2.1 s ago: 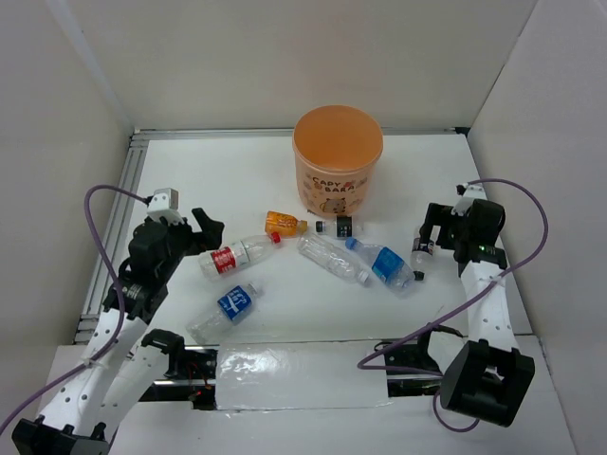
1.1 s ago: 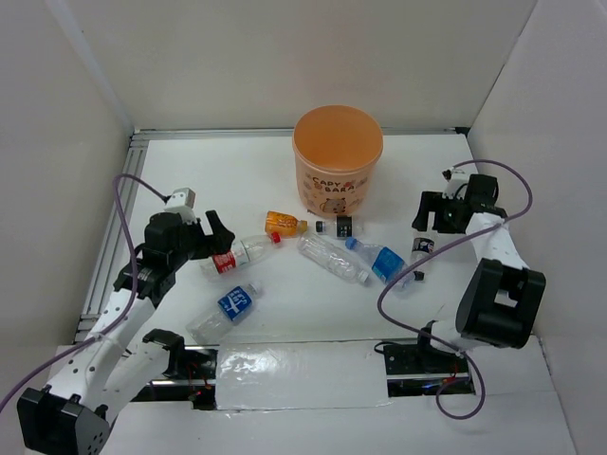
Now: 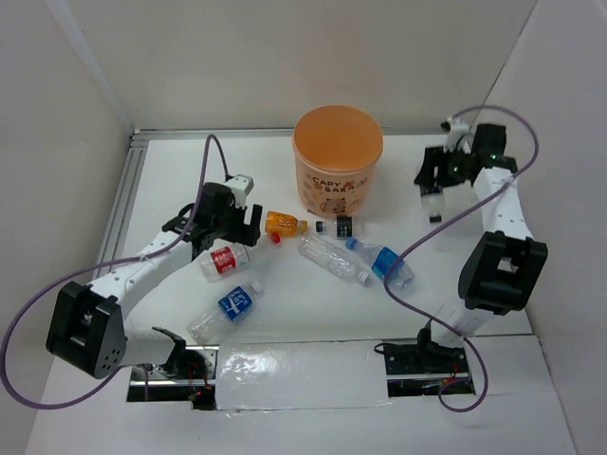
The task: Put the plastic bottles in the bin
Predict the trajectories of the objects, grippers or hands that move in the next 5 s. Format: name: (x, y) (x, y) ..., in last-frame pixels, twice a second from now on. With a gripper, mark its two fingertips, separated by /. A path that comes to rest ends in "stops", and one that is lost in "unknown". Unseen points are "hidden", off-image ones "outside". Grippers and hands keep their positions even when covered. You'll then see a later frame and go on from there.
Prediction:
small black-label bottle: (432, 192) (389, 122) (325, 155) hidden (337, 169) hidden hidden hidden hidden hidden hidden
red-label bottle with red cap: (238, 255) (238, 255) (236, 256) (239, 258) (253, 206) (294, 147) (328, 116) (340, 176) (344, 167) stops
blue-label bottle with blue cap: (382, 263) (382, 263) (382, 263) (382, 263) (382, 263) (382, 263) (382, 263) (383, 262) (388, 258) (393, 176) (349, 126)
clear unlabelled bottle: (332, 259) (332, 259) (332, 259) (332, 259) (332, 259) (332, 259) (332, 259) (331, 260) (326, 264) (321, 269) (317, 272)
robot's left gripper: (231, 225)/(258, 234) (234, 240)/(259, 252) (234, 240)/(253, 250) (235, 248)/(255, 257) (251, 193)/(267, 199) (318, 119)/(334, 123) (325, 99)/(347, 99) (304, 127)/(336, 131) (251, 222)/(282, 235) (252, 258)/(280, 275) (240, 270)/(272, 280)
robot's right gripper: (415, 181)/(434, 178) (355, 91)/(370, 71) (321, 121)/(338, 99) (353, 144)/(371, 121) (371, 228)/(391, 208) (382, 247)/(405, 228) (384, 251)/(407, 232) (374, 263)/(393, 244) (378, 266)/(382, 262) (402, 185)/(408, 177) (333, 113)/(339, 104)

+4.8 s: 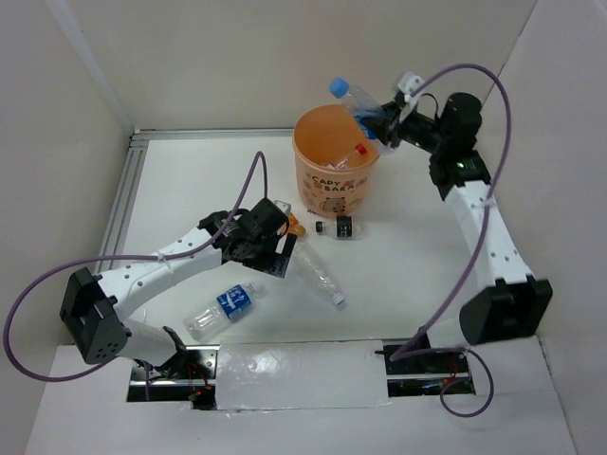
blue-label bottle with blue cap: (364, 116) (323, 143) (326, 157) (326, 157) (326, 157) (325, 157) (323, 157) (323, 157) (323, 157) hidden (326, 155)
blue-label bottle with white cap: (223, 312) (225, 313) (225, 314) (247, 286) (322, 145) (346, 160) (358, 164) (358, 164) (358, 164) hidden (358, 163)
clear unlabelled bottle: (317, 272) (317, 272) (317, 272) (317, 272) (317, 272) (317, 272) (317, 272) (317, 272) (316, 264) (311, 154) (326, 119)
robot's left gripper: (251, 261)/(282, 272) (234, 281)/(265, 292) (230, 293)/(257, 308) (254, 270)/(272, 279) (325, 111)/(345, 116) (323, 107)/(353, 106) (252, 152)/(285, 151) (220, 267)/(249, 262) (231, 266)/(260, 258) (247, 246)/(271, 233) (262, 247)/(284, 232)
robot's right gripper: (360, 119)/(365, 111) (320, 125)/(338, 101) (384, 137)/(408, 110) (403, 184)/(412, 173) (391, 239)/(397, 229) (376, 260)/(389, 231) (330, 267)/(339, 245) (306, 277)/(324, 257) (309, 280)/(318, 264) (307, 174)/(319, 147) (324, 120)/(348, 99)

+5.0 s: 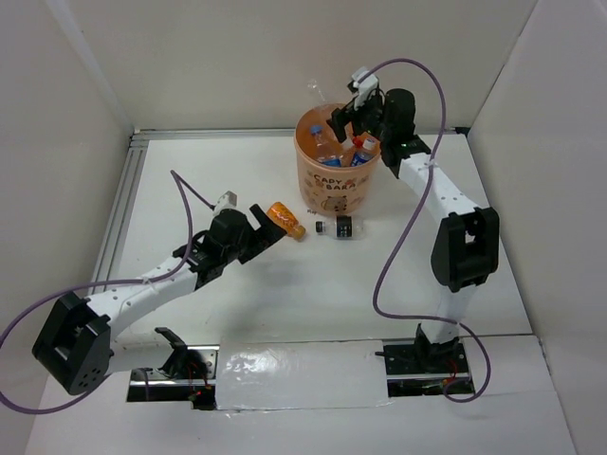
blue-label bottle with blue cap: (326, 155) (323, 158) (323, 158) (323, 158) (324, 161) (326, 165) (328, 172) (328, 173) (328, 173) (328, 173) hidden
clear unlabelled bottle: (327, 116) (342, 136) (342, 138) (342, 138) (342, 138) (342, 139) (339, 142) stops
small orange bottle: (285, 220) (285, 220) (285, 220) (279, 231) (306, 171) (330, 126) hidden hidden hidden hidden hidden
small black-label bottle: (340, 227) (340, 227) (340, 227) (340, 227) (340, 227) (340, 227) (340, 227) (339, 234) (330, 252) (318, 213) (319, 148)
robot's left gripper: (262, 246)/(284, 231) (270, 224)/(292, 208) (273, 223)/(297, 208) (268, 231)/(288, 223) (296, 134)/(318, 130) (316, 133)/(347, 129) (249, 218)/(279, 216) (229, 279)/(256, 273) (231, 281)/(257, 275) (232, 277)/(259, 271) (233, 276)/(260, 270)
robot's right gripper: (326, 120)/(351, 99) (380, 140)/(391, 130) (386, 217)/(403, 205) (380, 229)/(405, 211) (384, 239)/(392, 232) (368, 257)/(381, 227) (346, 253)/(352, 223) (345, 238)/(350, 210) (347, 262)/(342, 245) (328, 230)/(326, 209) (344, 143)/(352, 123)

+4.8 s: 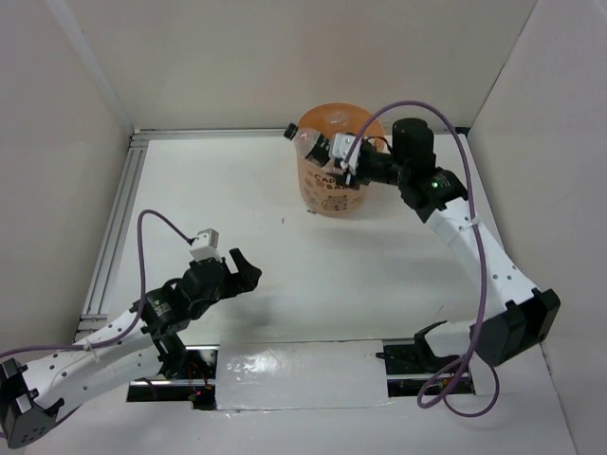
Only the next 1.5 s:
small black-label bottle: (314, 147) (326, 150) (336, 154) (337, 159)
robot's left gripper: (233, 276)/(259, 270) (234, 275)/(260, 270) (237, 274)/(263, 270) (247, 257)/(275, 259)
robot's right gripper: (327, 172)/(332, 149) (350, 145)/(357, 122) (354, 153)/(365, 119) (386, 178)/(418, 163)

